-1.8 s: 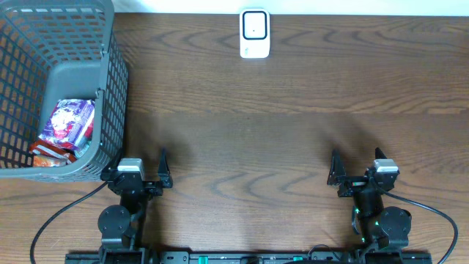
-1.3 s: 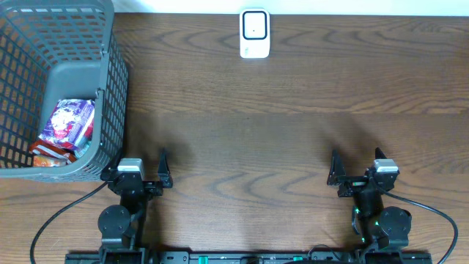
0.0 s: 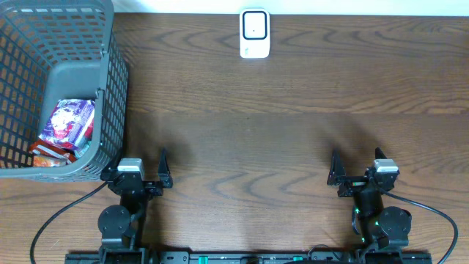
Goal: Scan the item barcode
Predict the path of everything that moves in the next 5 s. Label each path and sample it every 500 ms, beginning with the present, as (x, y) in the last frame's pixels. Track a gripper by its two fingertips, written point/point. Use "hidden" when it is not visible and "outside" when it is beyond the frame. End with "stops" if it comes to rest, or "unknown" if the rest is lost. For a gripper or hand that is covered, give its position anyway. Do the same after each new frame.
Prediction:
left gripper: (119, 150)/(163, 148) (119, 150)/(163, 148) (119, 150)/(163, 148) (119, 150)/(163, 148) (119, 150)/(163, 148) (119, 150)/(163, 148) (119, 150)/(163, 148) (127, 147)/(172, 159) (137, 144)/(184, 173) (37, 32)/(96, 40) (11, 45)/(60, 46)

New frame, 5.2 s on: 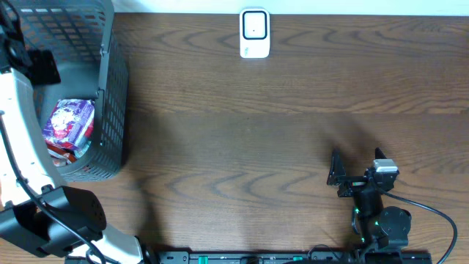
purple and pink packet: (68, 124) (69, 125) (69, 126) hidden hidden (215, 12) (288, 59) (301, 101) stops
left gripper: (11, 66)/(53, 66) (34, 93)/(68, 94) (58, 119)/(83, 123) outside outside (204, 13)/(218, 23) (281, 59)/(291, 69) (261, 57)/(284, 73) (156, 49)/(187, 54) (77, 95)/(105, 89) (61, 126)/(85, 115)

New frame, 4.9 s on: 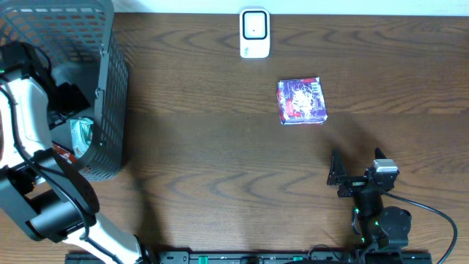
teal pouch: (82, 136) (82, 138) (68, 120) (115, 62) (199, 52) (246, 87) (250, 101) (253, 113) stops
left gripper: (59, 123)/(85, 110) (72, 139)/(86, 135) (62, 119)/(75, 114) (110, 64)/(123, 68) (193, 50)/(203, 59) (206, 72)/(219, 78) (122, 56)/(147, 61) (44, 67)/(76, 67) (40, 137)/(62, 130) (52, 154)/(73, 145) (58, 157)/(73, 149)

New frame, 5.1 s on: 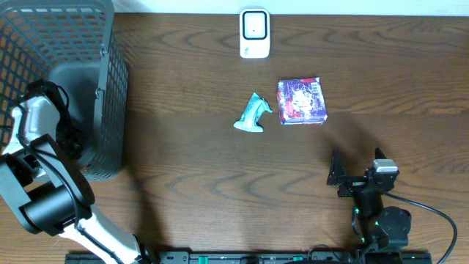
purple and pink packet: (301, 101) (301, 101) (301, 101) (301, 101) (301, 101) (301, 101) (301, 101) (301, 101) (301, 101) (301, 101) (334, 91)
red snack bar: hidden (45, 116) (94, 26) (229, 81) (239, 108) stops
left gripper: (59, 157)/(72, 149) (37, 117)/(51, 111) (84, 29)/(99, 37) (218, 82)/(232, 87) (216, 103)/(237, 107) (178, 97)/(174, 67) (178, 107)/(173, 78) stops
right gripper: (335, 150)/(378, 148) (335, 150)/(378, 148) (335, 150)/(378, 148) (335, 150)/(378, 148) (335, 150)/(378, 148) (335, 150)/(378, 148) (325, 152)/(362, 144) (339, 132)/(377, 123) (323, 88)/(327, 76) (309, 103)/(317, 98) (334, 96)/(342, 90)

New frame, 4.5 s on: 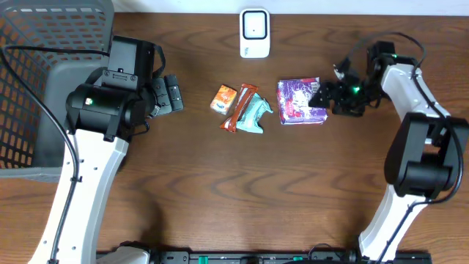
purple and pink packet: (301, 101) (334, 91) (367, 82) (368, 81) (350, 87) (331, 93) (306, 77) (277, 46) (269, 22) (349, 33) (426, 64)
right gripper: (309, 103)/(317, 98) (334, 96)/(342, 90) (359, 88)/(367, 82) (362, 88)/(369, 82) (349, 92)/(357, 87) (337, 96)/(344, 92) (313, 82)/(320, 78) (282, 55)/(288, 52) (272, 36)/(278, 32) (351, 47)/(357, 43) (422, 68)/(426, 60)

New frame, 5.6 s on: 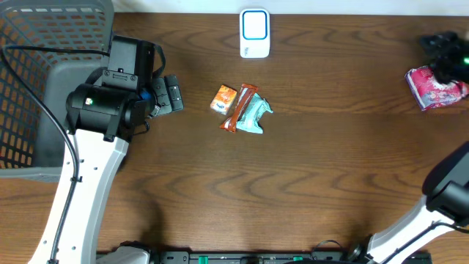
teal pouch: (254, 114) (254, 114) (254, 114) (252, 113) (250, 111) (251, 110) (252, 111) (315, 100) hidden (299, 105) (299, 106)
right gripper: (429, 69)/(421, 41) (311, 87)/(297, 78) (259, 111)/(249, 103) (257, 118)/(251, 111) (255, 114)/(248, 106) (253, 111)/(246, 104) (252, 117)/(245, 112) (308, 108)/(315, 103) (295, 121)/(298, 111) (273, 130)/(268, 119) (272, 117)/(266, 107)

